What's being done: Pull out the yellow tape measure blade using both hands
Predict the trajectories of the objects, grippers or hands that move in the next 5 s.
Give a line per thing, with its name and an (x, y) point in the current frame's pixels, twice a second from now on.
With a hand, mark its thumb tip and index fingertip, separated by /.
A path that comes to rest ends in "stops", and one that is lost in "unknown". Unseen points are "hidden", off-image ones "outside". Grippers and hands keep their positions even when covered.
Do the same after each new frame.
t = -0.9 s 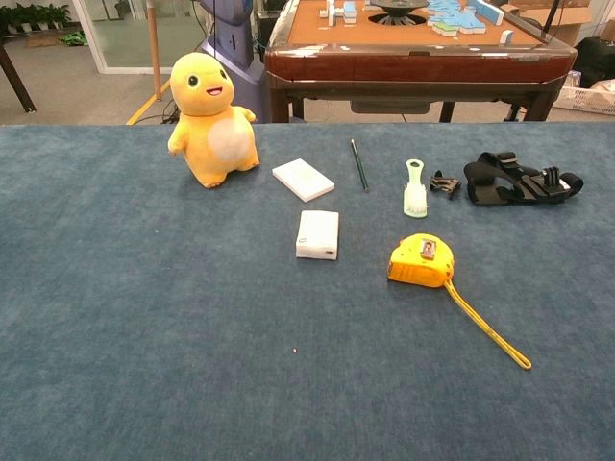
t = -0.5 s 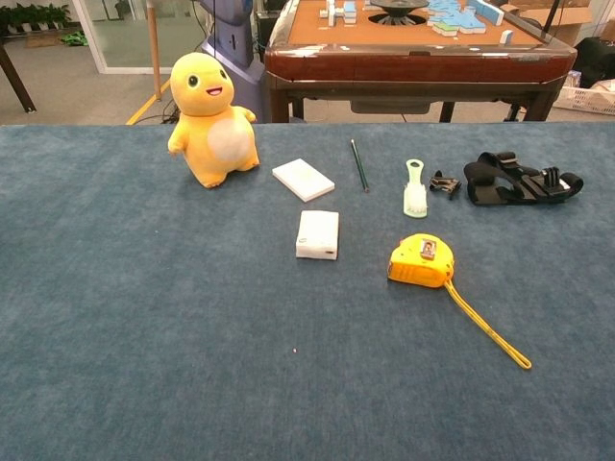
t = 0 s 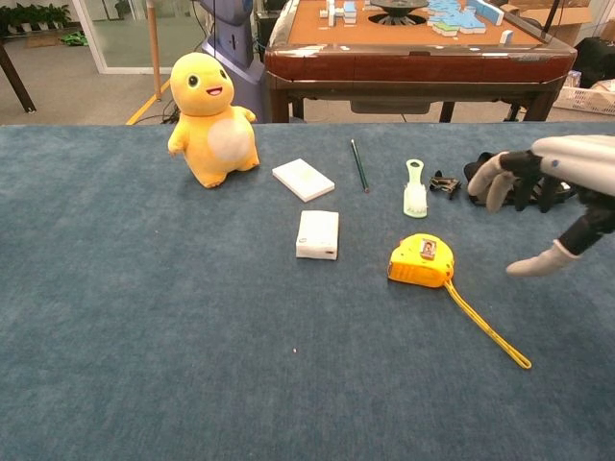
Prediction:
yellow tape measure: (422, 261) (422, 261) (422, 261) (417, 256) (387, 226) (317, 169) (261, 167) (240, 178) (229, 183) (229, 188) (231, 190)
left robot hand: outside outside outside outside outside (61, 173)/(63, 84) (147, 171)/(141, 94) (175, 181)/(165, 109) (186, 185)/(174, 113) (181, 182)/(167, 111) (172, 175)/(158, 116)
right robot hand: (508, 270)/(472, 191) (441, 275)/(412, 210) (428, 283)/(403, 224) (413, 281)/(392, 233) (381, 251)/(365, 208) (310, 197)/(297, 147) (253, 197)/(249, 142) (228, 206)/(230, 152) (215, 211)/(219, 157) (215, 217)/(219, 161) (219, 219)/(223, 163)

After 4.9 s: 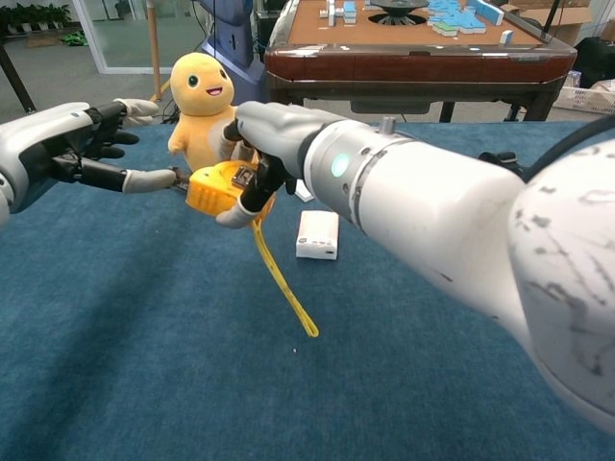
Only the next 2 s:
yellow tape measure: (231, 190) (234, 188) (238, 188) (244, 190) (273, 195)
left robot hand: (174, 177)/(157, 109) (162, 169)/(164, 144) (152, 166)/(156, 156) (143, 165)/(148, 161) (111, 156)/(115, 152)
right robot hand: (218, 219)/(222, 163) (222, 217)/(228, 161) (225, 216)/(231, 161) (231, 216)/(237, 163) (263, 221)/(262, 170)

